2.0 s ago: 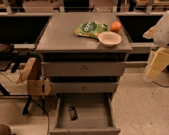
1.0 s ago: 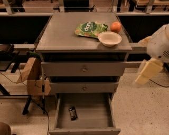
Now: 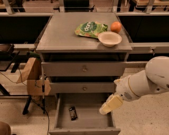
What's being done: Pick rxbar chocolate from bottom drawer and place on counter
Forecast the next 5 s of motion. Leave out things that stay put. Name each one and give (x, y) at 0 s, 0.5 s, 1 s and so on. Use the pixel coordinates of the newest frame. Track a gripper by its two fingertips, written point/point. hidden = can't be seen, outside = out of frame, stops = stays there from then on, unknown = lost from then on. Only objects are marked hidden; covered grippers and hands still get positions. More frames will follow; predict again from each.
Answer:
robot gripper: (101, 112)/(115, 81) (95, 111)/(108, 83) (83, 112)/(95, 86) (72, 112)/(84, 90) (68, 114)/(80, 93) (65, 114)/(77, 96) (67, 113)/(78, 97) (64, 114)/(76, 100) (63, 114)/(76, 100) (64, 114)/(76, 100) (65, 114)/(76, 100)

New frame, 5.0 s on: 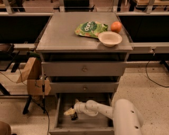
black chocolate rxbar: (73, 113) (73, 113) (73, 113) (73, 113) (73, 113) (73, 113) (73, 113) (73, 113) (74, 113) (75, 113) (77, 112)
robot gripper: (65, 114)/(76, 100) (65, 116)/(76, 101) (67, 117)/(76, 102) (67, 119)/(76, 102) (68, 119)/(76, 103) (68, 118)/(74, 105) (69, 116)/(73, 107) (69, 115)/(72, 108) (70, 113)/(72, 108) (72, 111)/(73, 107) (73, 109)/(74, 106)

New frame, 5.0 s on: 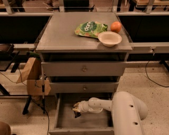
black chocolate rxbar: (77, 112) (82, 110) (87, 107) (91, 101) (94, 95) (94, 88) (90, 80) (89, 73) (88, 67) (79, 50) (74, 35)
robot gripper: (73, 109)/(74, 106) (78, 106)/(79, 103) (83, 103)/(84, 100) (86, 97)/(87, 94) (89, 91)/(90, 88) (89, 84)/(90, 81) (83, 76)/(84, 72) (82, 68)/(83, 64) (81, 62)/(82, 58) (73, 46)/(74, 42) (67, 30)/(69, 25)

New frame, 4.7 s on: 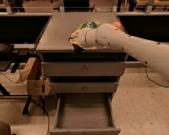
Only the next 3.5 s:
black chocolate rxbar: (76, 45) (72, 30) (69, 14) (61, 15) (56, 19) (52, 20) (53, 21) (50, 28)
robot gripper: (70, 40)/(71, 36) (66, 24)/(67, 20) (62, 8)/(64, 3) (55, 9)/(56, 5) (50, 13)/(52, 9) (47, 14)/(49, 11) (48, 14)/(49, 11) (46, 20)/(52, 7)

